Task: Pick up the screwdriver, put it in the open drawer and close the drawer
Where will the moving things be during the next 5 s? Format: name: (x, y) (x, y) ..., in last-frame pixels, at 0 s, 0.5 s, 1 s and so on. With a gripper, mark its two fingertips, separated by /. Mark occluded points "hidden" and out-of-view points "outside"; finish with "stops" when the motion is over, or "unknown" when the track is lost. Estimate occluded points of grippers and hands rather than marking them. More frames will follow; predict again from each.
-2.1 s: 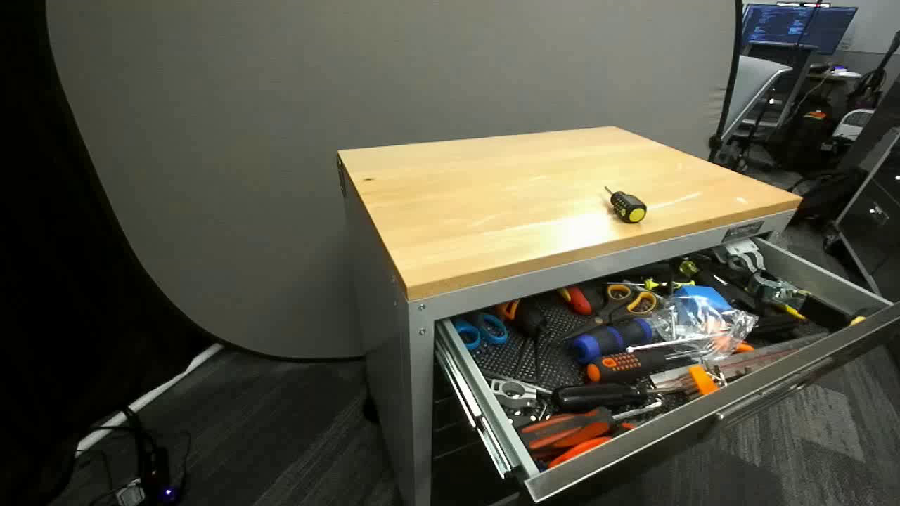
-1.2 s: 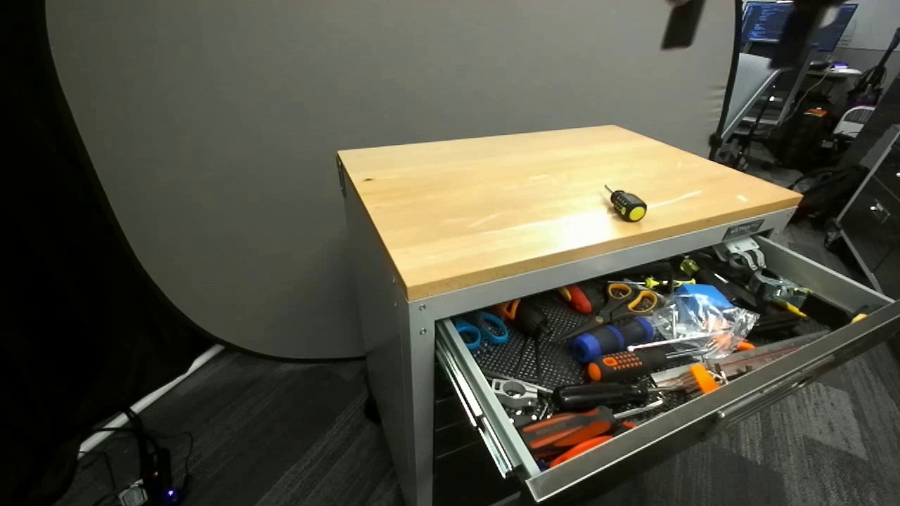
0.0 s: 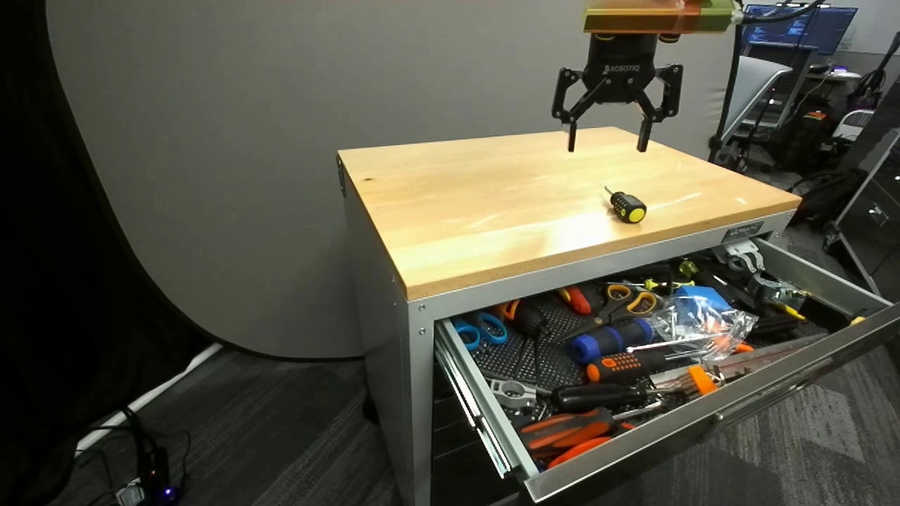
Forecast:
black and yellow stubby screwdriver: (627, 205) (627, 205) (627, 205) (636, 205) (651, 204) (693, 233) (686, 270) (683, 315) (672, 316) stops
gripper: (640, 150)/(574, 152) (653, 176)/(589, 181) (652, 199)/(603, 203) (639, 210)/(614, 211) (663, 208)/(637, 210) (709, 239)/(678, 241) (701, 276)/(669, 274) (723, 274)/(660, 269) (795, 244)/(709, 245) (851, 231)/(755, 233) (877, 255)/(773, 257)

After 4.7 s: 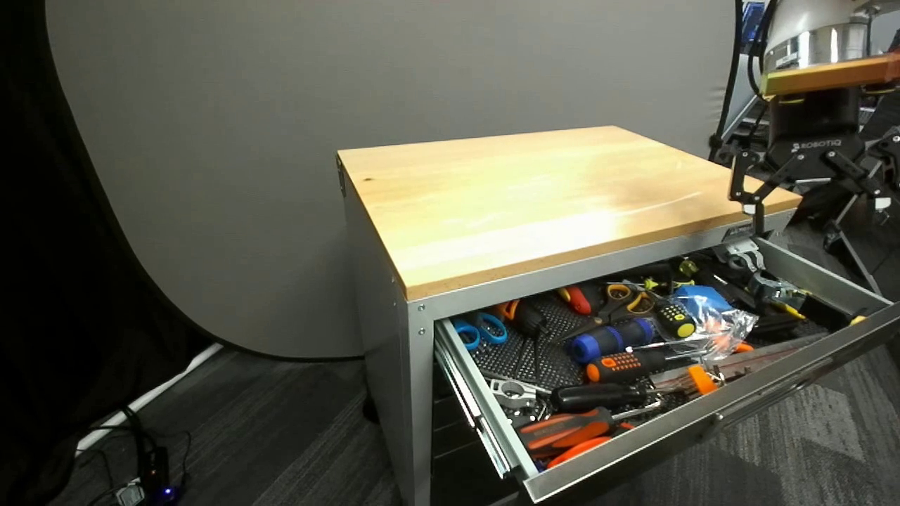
gripper: (866, 237)/(766, 239) (845, 262)/(744, 262) (840, 263)/(740, 265) (897, 248)/(796, 245) outside/(833, 263) outside/(836, 255) (886, 259)/(851, 254) (853, 216)/(792, 205) (844, 153)/(754, 140) (755, 143)/(666, 105) (850, 176)/(758, 121)

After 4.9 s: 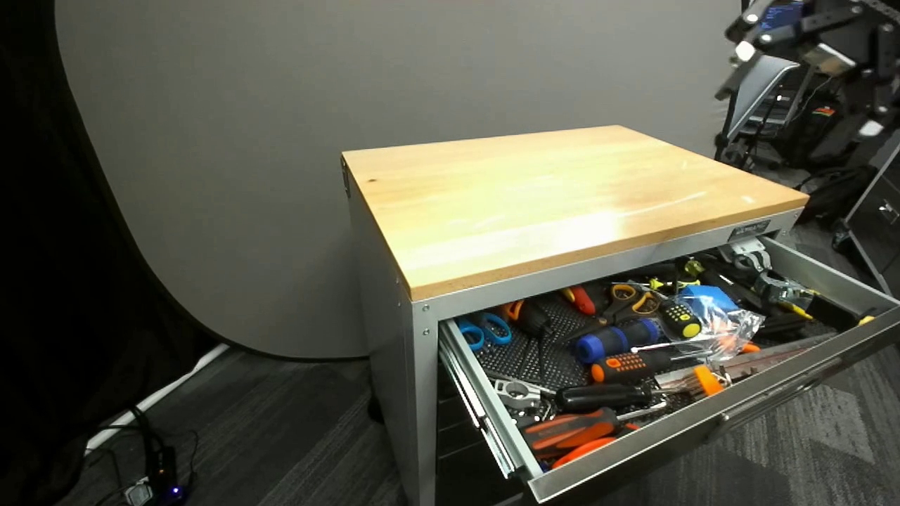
black and yellow stubby screwdriver: (679, 318) (679, 318) (679, 318) (679, 318) (668, 311) (633, 285) hidden hidden hidden hidden hidden
metal tool drawer: (667, 357) (667, 357) (667, 357) (666, 357) (657, 350) (629, 329) (608, 309) (602, 301) stops
gripper: (818, 167)/(728, 110) outside/(875, 213) outside outside (854, 373)/(837, 368) (760, 329)/(756, 326) (691, 302)/(689, 299) (669, 283)/(667, 280) (685, 327)/(666, 304) (743, 354)/(673, 316) (778, 250)/(694, 244)

